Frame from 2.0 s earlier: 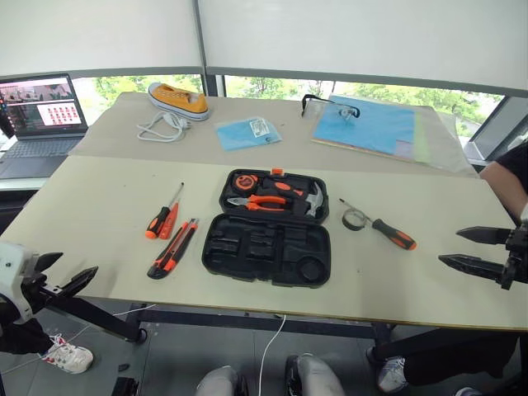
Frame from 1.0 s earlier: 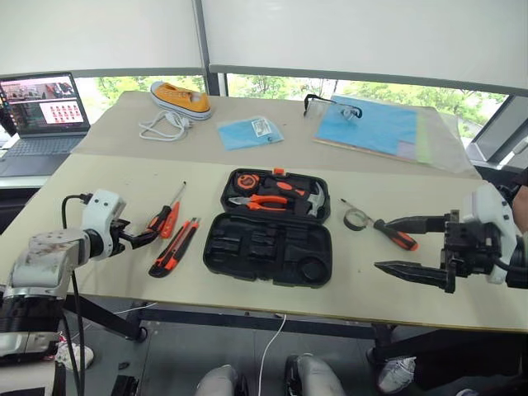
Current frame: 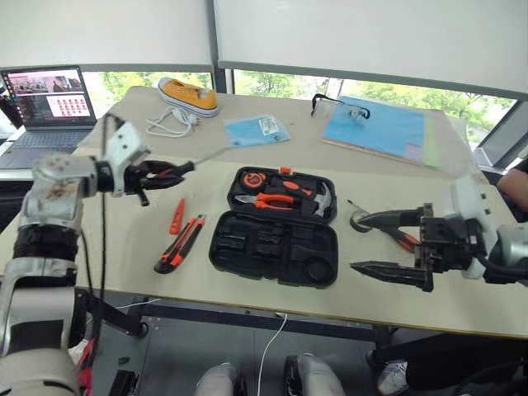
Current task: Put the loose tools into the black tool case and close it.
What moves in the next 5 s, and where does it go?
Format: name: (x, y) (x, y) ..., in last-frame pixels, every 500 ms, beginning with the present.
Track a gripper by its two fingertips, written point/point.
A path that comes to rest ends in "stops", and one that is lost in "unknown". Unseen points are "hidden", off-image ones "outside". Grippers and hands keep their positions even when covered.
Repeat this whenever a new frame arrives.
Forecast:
black and orange screwdriver: (183, 167) (256, 212) (262, 224) (263, 225) (265, 225) (262, 224) (257, 224) stops
black and orange screwdriver: (390, 229) (387, 228) (387, 228) (389, 228) (390, 229) (385, 227) (366, 225) (333, 226) (300, 228) (285, 232) (285, 235)
roll of black tape: (361, 221) (359, 220) (359, 220) (361, 221) (362, 221) (357, 219) (351, 217) hidden hidden hidden hidden
black tool case: (276, 228) (274, 227) (274, 227) (276, 227) (277, 227) (273, 226) (268, 225) stops
left gripper: (180, 167)/(184, 179) (246, 210)/(244, 215) (252, 219)/(248, 228) (257, 220)/(254, 227) (264, 220)/(261, 226) (262, 206)/(254, 225) (257, 194)/(245, 232) (240, 205)/(233, 243) (222, 216)/(220, 255) (221, 216)/(219, 255) (225, 212)/(224, 249)
right gripper: (357, 220)/(350, 265) (339, 219)/(328, 261) (337, 224)/(326, 264) (340, 224)/(327, 263) (342, 224)/(329, 263) (378, 224)/(358, 254) (402, 223)/(379, 241) (359, 224)/(346, 240) (316, 225)/(313, 238) (295, 224)/(295, 239) (287, 219)/(283, 237)

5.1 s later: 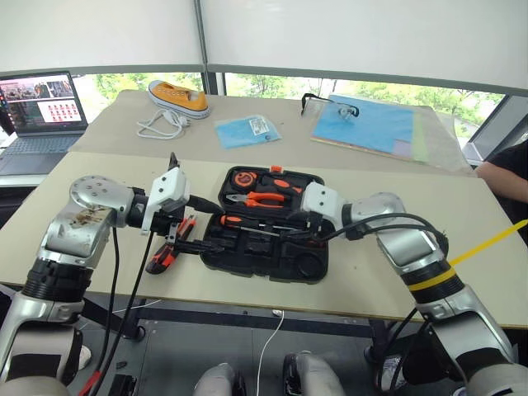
orange voltage tester pen: (170, 218) (166, 218) (168, 217) (171, 216) (166, 211) (189, 202) (237, 222) (243, 237) stops
left gripper: (225, 211)/(224, 248) (214, 212)/(217, 247) (157, 225)/(176, 247) (125, 231)/(149, 238) (165, 208)/(174, 212) (184, 200)/(188, 207) (229, 217)/(227, 227) (240, 233)/(236, 241) (233, 215)/(229, 232) (253, 224)/(251, 229) (247, 231)/(245, 236)
right gripper: (285, 218)/(280, 237) (278, 231)/(276, 238) (280, 216)/(275, 235) (288, 200)/(276, 236) (294, 210)/(282, 246) (305, 224)/(294, 262) (308, 233)/(296, 271) stops

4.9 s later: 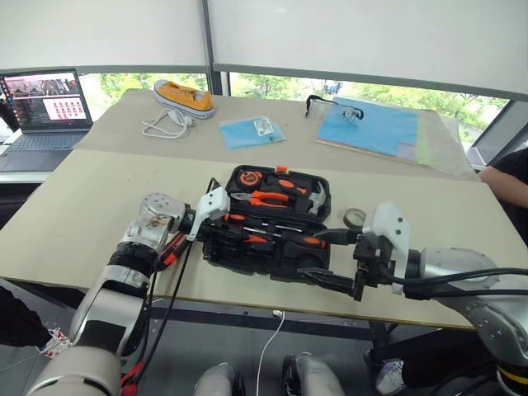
orange and black utility knife: (174, 243) (169, 245) (171, 245) (175, 245) (188, 222) (221, 228) (247, 249) (250, 252) (251, 256) stops
left gripper: (250, 234)/(248, 239) (234, 219)/(233, 225) (189, 225)/(197, 239) (150, 237)/(170, 259) (169, 217)/(183, 237) (210, 223)/(203, 242) (233, 238)/(226, 252) (238, 240)/(233, 251) (243, 242)/(239, 248) (247, 245)/(244, 249) (248, 244)/(244, 249)
right gripper: (313, 235)/(297, 271) (307, 232)/(291, 268) (296, 226)/(284, 263) (285, 225)/(276, 264) (292, 230)/(282, 269) (303, 233)/(291, 271) (312, 236)/(297, 274) stops

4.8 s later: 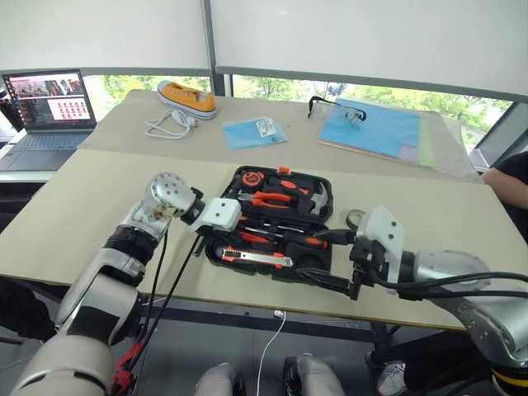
black and orange screwdriver: (263, 224) (265, 225) (262, 225) (260, 224) (259, 224) (259, 224) (258, 224) (259, 224) (264, 226) (263, 243) (265, 245)
black and orange screwdriver: (290, 238) (291, 238) (289, 238) (287, 238) (285, 238) (285, 238) (284, 238) (285, 238) (291, 238) (292, 256) (293, 259)
orange voltage tester pen: (245, 237) (247, 237) (244, 237) (241, 237) (240, 237) (240, 237) (240, 237) (240, 237) (247, 240) (246, 260) (247, 263)
orange and black utility knife: (253, 257) (254, 258) (252, 259) (250, 259) (248, 259) (248, 259) (248, 258) (248, 258) (256, 261) (257, 283) (258, 286)
roll of black tape: (356, 219) (359, 221) (356, 220) (354, 219) (339, 231) (322, 250) (307, 265) (308, 266) (316, 266) (321, 287) (323, 290)
black tool case: (271, 226) (274, 227) (271, 226) (269, 226) (267, 226) (267, 226) (267, 226) (267, 226) (274, 227) (275, 244) (275, 247)
left gripper: (247, 243)/(243, 248) (249, 246)/(246, 251) (251, 227)/(247, 249) (254, 209)/(249, 246) (255, 210)/(250, 252) (257, 219)/(250, 262) (257, 225)/(251, 270) (196, 215)/(201, 229) (214, 227)/(213, 233) (211, 252)/(210, 258) (198, 208)/(212, 219)
right gripper: (312, 235)/(296, 271) (320, 238)/(303, 272) (332, 229)/(318, 253) (344, 220)/(333, 233) (332, 229)/(325, 243) (313, 246)/(306, 271) (301, 255)/(294, 288) (350, 232)/(345, 237) (336, 243)/(336, 247) (341, 267)/(341, 271) (352, 219)/(336, 232)

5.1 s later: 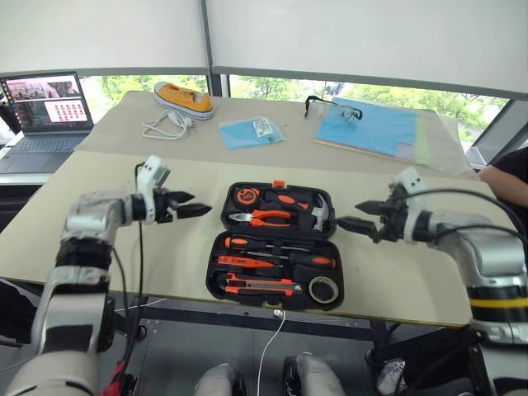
black and orange screwdriver: (265, 245) (263, 247) (262, 247) (263, 236) (265, 224) (270, 217) (272, 217) (270, 217) (271, 218) (269, 218) (267, 222)
black and orange screwdriver: (293, 258) (292, 260) (290, 259) (291, 248) (292, 237) (295, 229) (300, 230) (298, 230) (298, 230) (297, 230) (293, 235)
orange voltage tester pen: (247, 262) (245, 265) (243, 264) (246, 251) (248, 239) (252, 229) (256, 230) (254, 231) (255, 232) (253, 232) (249, 235)
orange and black utility knife: (258, 285) (257, 288) (255, 286) (256, 272) (257, 258) (261, 249) (264, 250) (263, 250) (265, 251) (263, 251) (257, 255)
roll of black tape: (323, 290) (323, 292) (319, 290) (318, 277) (316, 264) (318, 255) (323, 258) (322, 257) (324, 256) (321, 257) (316, 264)
black tool case: (276, 247) (274, 247) (272, 247) (274, 232) (277, 218) (280, 216) (283, 218) (281, 218) (282, 216) (282, 208) (279, 216)
left gripper: (196, 196)/(212, 208) (231, 205)/(231, 210) (224, 203)/(224, 207) (204, 191)/(214, 202) (184, 179)/(203, 198) (165, 173)/(191, 194) (232, 181)/(237, 188) (243, 179)/(243, 184) (236, 182)/(236, 189) (229, 174)/(230, 179) (221, 184)/(223, 189)
right gripper: (355, 206)/(334, 220) (327, 210)/(327, 215) (328, 211)/(328, 216) (342, 207)/(334, 217) (356, 203)/(339, 218) (363, 206)/(346, 221) (337, 194)/(333, 200) (334, 191)/(332, 195) (337, 188)/(336, 193) (341, 184)/(339, 188) (344, 200)/(341, 206)

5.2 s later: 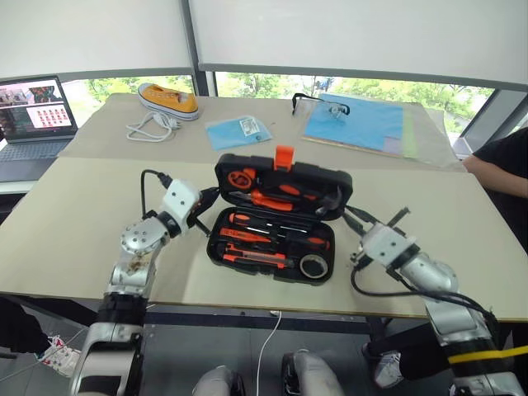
black tool case: (278, 219) (284, 237) (292, 243) (299, 239) (302, 236) (304, 237) (301, 234) (299, 233) (301, 234) stops
left gripper: (218, 188)/(220, 193) (217, 184)/(221, 191) (231, 186)/(232, 191) (257, 205)/(257, 209) (273, 231)/(272, 236) (279, 232)/(278, 237) (283, 232)/(281, 237) stops
right gripper: (346, 206)/(342, 213) (334, 261)/(329, 268) (332, 285)/(331, 289) (347, 258)/(346, 261) (344, 252)/(343, 255) (327, 264)/(326, 268) (325, 254)/(323, 259) (328, 248)/(324, 254) (332, 251)/(324, 260) (338, 253)/(327, 263) (343, 254)/(332, 262)

